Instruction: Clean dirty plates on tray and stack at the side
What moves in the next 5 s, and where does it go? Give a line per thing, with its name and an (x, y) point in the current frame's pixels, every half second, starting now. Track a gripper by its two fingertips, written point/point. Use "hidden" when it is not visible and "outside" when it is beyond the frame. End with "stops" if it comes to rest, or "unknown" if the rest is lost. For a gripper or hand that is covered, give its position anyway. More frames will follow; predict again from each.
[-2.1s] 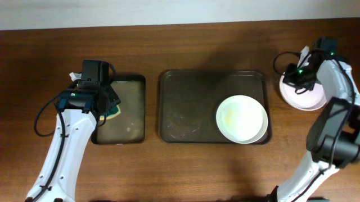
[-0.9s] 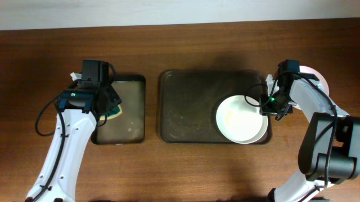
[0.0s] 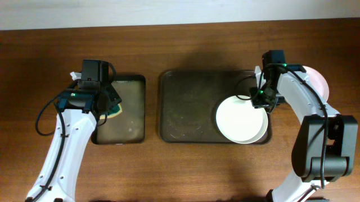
white plate: (242, 119) (241, 119) (240, 118) (221, 112) (201, 115) (201, 115) (199, 112) (196, 111) (192, 110) stops
green and yellow sponge: (111, 104) (112, 104) (113, 104) (128, 98) (161, 101) (179, 110) (191, 110) (191, 109) (180, 104) (192, 100) (182, 102)
robot's left gripper: (104, 101)/(104, 101) (104, 101)/(104, 101) (105, 101)/(105, 101) (124, 96)/(124, 96) (163, 101)/(163, 101) (180, 107)/(180, 107) (195, 107)/(195, 107) (194, 111)/(194, 111) (169, 103)/(169, 103) (193, 98)/(193, 98) (174, 99)/(174, 99)
robot's right gripper: (256, 105)/(264, 104) (256, 111)/(263, 110) (256, 120)/(265, 119) (240, 113)/(240, 113) (215, 112)/(223, 111) (223, 113)/(224, 113) (222, 112)/(222, 112) (219, 111)/(219, 111) (215, 112)/(215, 112) stops

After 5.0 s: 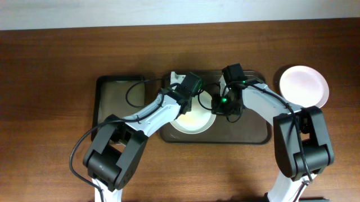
white plate: (192, 111) (197, 102) (201, 93) (205, 86) (207, 85) (206, 85) (223, 79) (289, 79) (318, 77) (309, 83) (304, 87)
green and yellow sponge: (182, 102) (159, 103) (136, 103) (124, 104) stops
robot's left gripper: (174, 99)/(174, 99) (145, 82)/(145, 82) (111, 96)/(111, 96) (122, 103)/(122, 103) (109, 105)/(131, 98) (101, 89)/(128, 79) stops
robot's right gripper: (215, 111)/(215, 112) (218, 114)/(218, 114) (220, 81)/(220, 81) (214, 73)/(214, 72) (215, 71)/(215, 71) (220, 73)/(220, 73) (227, 71)/(227, 71) (316, 83)/(316, 83) (340, 94)/(340, 94) (325, 93)/(333, 101) (326, 93)/(348, 116)

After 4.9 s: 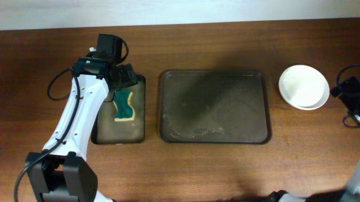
robot's left gripper: (101, 89)/(128, 79) (101, 89)/(128, 79) (101, 89)/(128, 79) (101, 89)/(128, 79) (101, 89)/(128, 79) (101, 89)/(128, 79) (101, 89)/(128, 79) (101, 89)/(128, 79) (100, 91)/(128, 82) (93, 111)/(122, 102) (94, 126)/(124, 122)
robot's right gripper: (333, 89)/(353, 112) (313, 98)/(335, 121) (318, 93)/(342, 115) (265, 110)/(297, 110) (262, 118)/(293, 116) (259, 117)/(289, 115) (256, 122)/(285, 121) stops

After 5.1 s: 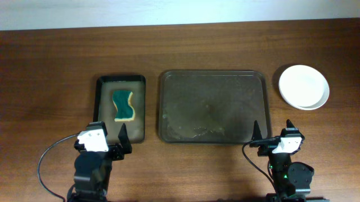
robot's left gripper: (93, 129)/(123, 125) (89, 127)/(120, 124) (88, 128)/(119, 126) (89, 128)/(120, 128) (86, 130)/(117, 126) stops

